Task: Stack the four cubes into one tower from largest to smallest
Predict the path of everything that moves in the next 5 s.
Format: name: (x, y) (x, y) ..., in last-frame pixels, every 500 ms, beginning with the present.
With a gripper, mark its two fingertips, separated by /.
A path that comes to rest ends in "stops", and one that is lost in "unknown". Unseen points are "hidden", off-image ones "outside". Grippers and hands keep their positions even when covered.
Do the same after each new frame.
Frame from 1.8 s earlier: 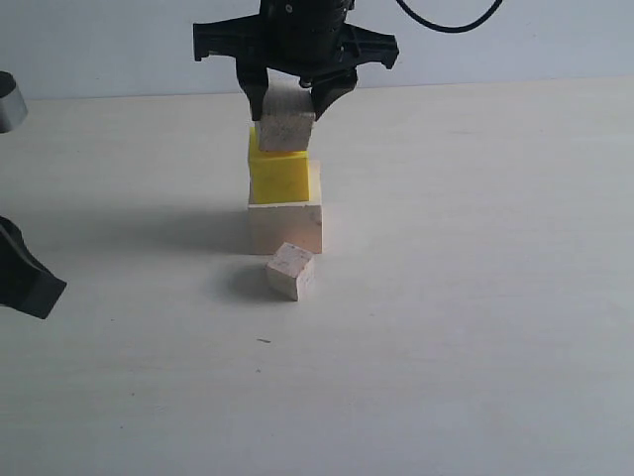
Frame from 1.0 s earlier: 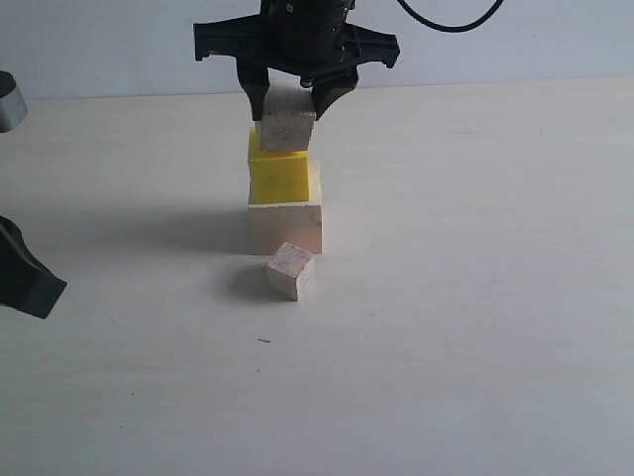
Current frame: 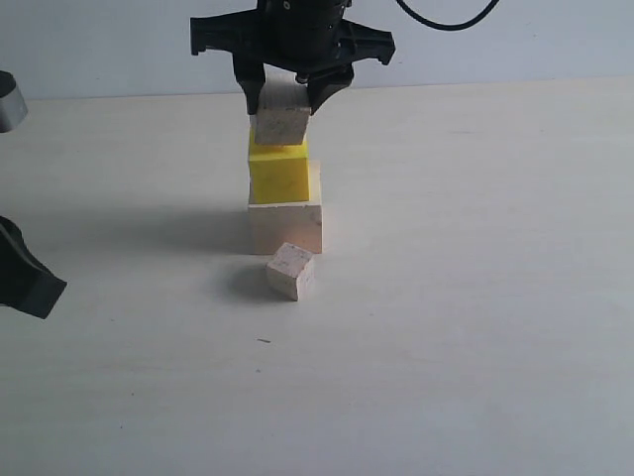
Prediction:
medium wooden cube: (281, 112) (280, 115) (276, 124) (271, 126) (270, 126) (269, 126) (269, 126) (271, 125) stops
robot's left gripper: (40, 289)/(42, 290) (40, 289)/(42, 290) (40, 289)/(42, 290) (40, 289)/(42, 290) (100, 223)/(101, 223) (139, 135)/(139, 136) (221, 135)/(222, 134) (244, 135)/(245, 135) (246, 130)/(246, 130) (248, 124)/(248, 124) (249, 124)/(249, 123)
robot's right gripper: (251, 105)/(307, 108) (246, 104)/(312, 108) (243, 110)/(310, 116) (233, 113)/(301, 121) (265, 35)/(314, 34) (390, 132)/(390, 132) (470, 159)/(471, 159) stops

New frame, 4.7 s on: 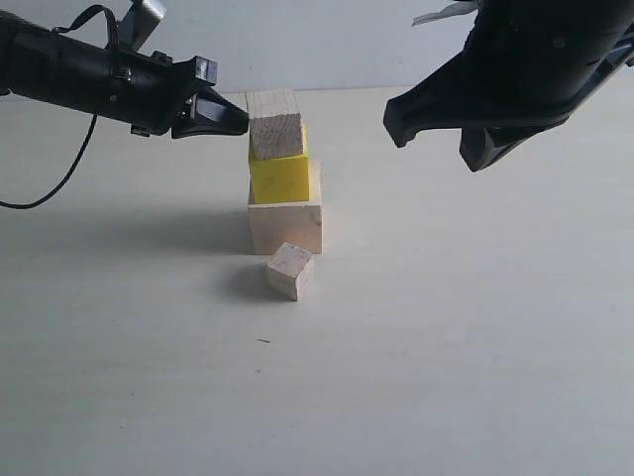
robot's left gripper: (248, 125)/(249, 125) (249, 123)/(249, 123) (249, 116)/(250, 116) (248, 111)/(249, 110) (235, 133)/(235, 133) (240, 161)/(241, 161) (244, 156)/(244, 156) (250, 147)/(250, 146) stops
robot's right gripper: (470, 158)/(470, 157) (470, 158)/(470, 157) (470, 158)/(470, 157) (470, 158)/(470, 157) (476, 217)/(477, 217) (474, 215)/(474, 215) (469, 212)/(469, 212) stops

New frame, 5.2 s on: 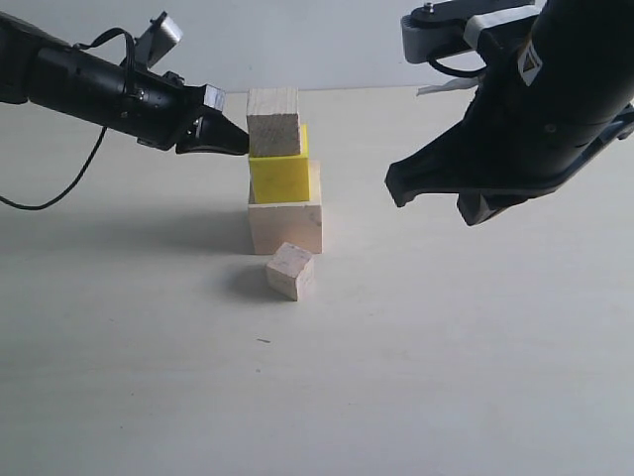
robot's left gripper: (250, 147)/(250, 147) (215, 162)/(216, 162) (158, 203)/(158, 203) (111, 205)/(111, 205) (113, 239)/(114, 239) stops
robot's right gripper: (466, 212)/(466, 212) (420, 267)/(420, 267) (368, 266)/(368, 266) (338, 262)/(367, 237) (310, 332)/(342, 285) (310, 299)/(345, 257) (288, 268)/(324, 227) (286, 276)/(325, 231) (284, 277)/(323, 233) (288, 289)/(325, 245) (290, 298)/(327, 254)

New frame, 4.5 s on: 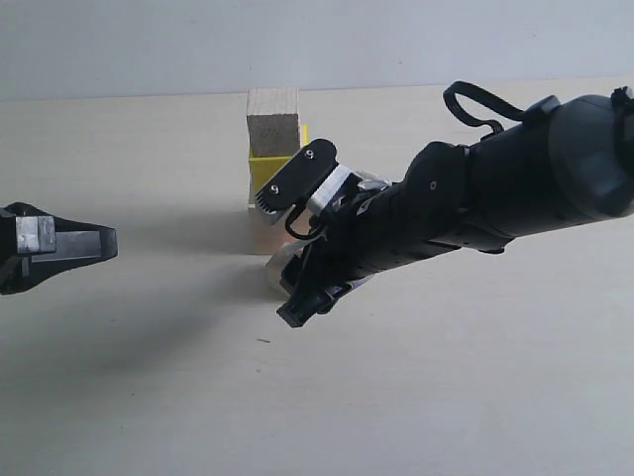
robot's left gripper: (115, 244)/(115, 244) (115, 244)/(115, 244) (115, 244)/(115, 244) (115, 243)/(115, 243) (115, 243)/(115, 243) (143, 271)/(144, 271) (192, 259)/(193, 259) (238, 267)/(238, 267) (253, 255)/(254, 255) (252, 253)/(253, 253) (264, 264)/(265, 264)
robot's right gripper: (288, 289)/(325, 245) (290, 298)/(327, 254) (277, 289)/(312, 249) (293, 270)/(293, 269) (291, 288)/(292, 287) (347, 250)/(348, 250) (344, 254)/(344, 254) (339, 270)/(339, 270) (331, 261)/(331, 261) (307, 277)/(307, 277) (308, 275)/(309, 275)

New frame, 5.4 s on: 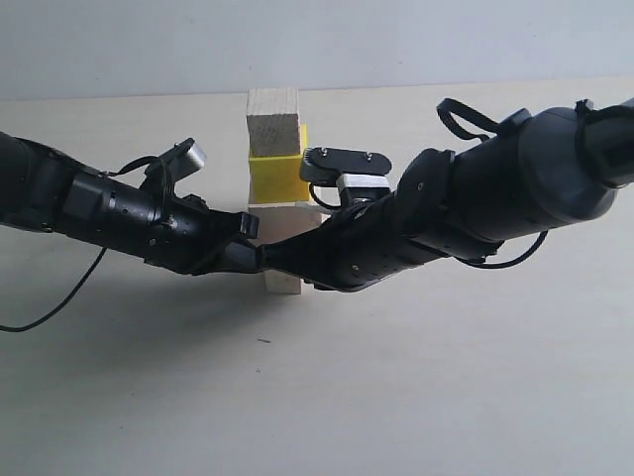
small wooden cube: (283, 269) (281, 273) (279, 278) (282, 286) (285, 293) (286, 297) (260, 295) (254, 295) (254, 295) (236, 297) (194, 304)
robot's left gripper: (265, 264)/(265, 264) (265, 266)/(265, 265) (259, 289)/(260, 289) (256, 295)/(256, 295) (229, 307)/(230, 307) (211, 306)/(211, 306) (199, 264)/(200, 264) (183, 258)/(184, 258) (173, 253)/(174, 253) stops
robot's right gripper: (308, 275)/(309, 275) (301, 281)/(302, 281) (292, 287)/(293, 287) (273, 315)/(273, 315) (259, 288)/(260, 288) (317, 273)/(318, 273) (283, 287)/(283, 287) (239, 282)/(239, 282) (276, 265)/(276, 265) (277, 299)/(278, 299) (209, 311)/(210, 311)

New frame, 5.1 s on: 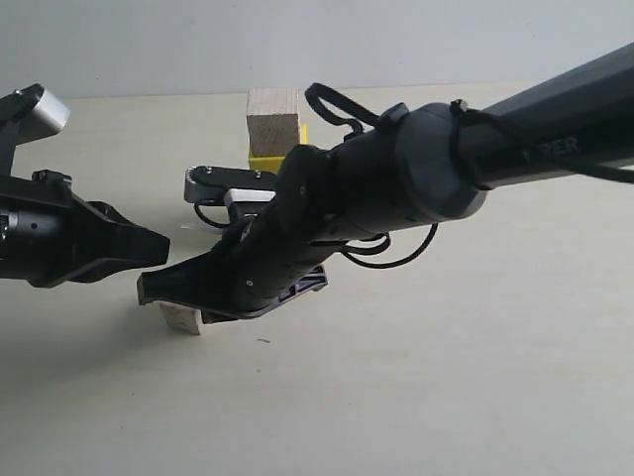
small wooden cube: (184, 305) (187, 304) (187, 304) (187, 304) (187, 304) (188, 305) (192, 307) (176, 234) (178, 75) (225, 18) (248, 5)
robot's left gripper: (168, 251)/(169, 251) (124, 246)/(124, 246) (169, 268)/(170, 268) (155, 282)/(205, 290) (143, 291)/(213, 303) (168, 288)/(233, 310) (170, 296)/(222, 314) (170, 270)/(207, 283) outside (202, 26)/(247, 21) outside
robot's right gripper: (206, 315)/(207, 315) (291, 353)/(292, 353) (296, 235)/(296, 235) (344, 175)/(345, 175) (365, 176)/(366, 176) (367, 181)/(367, 181) (362, 160)/(362, 160) (362, 161)/(362, 161) (364, 164)/(364, 164) (371, 192)/(372, 192) (372, 193)/(372, 193)

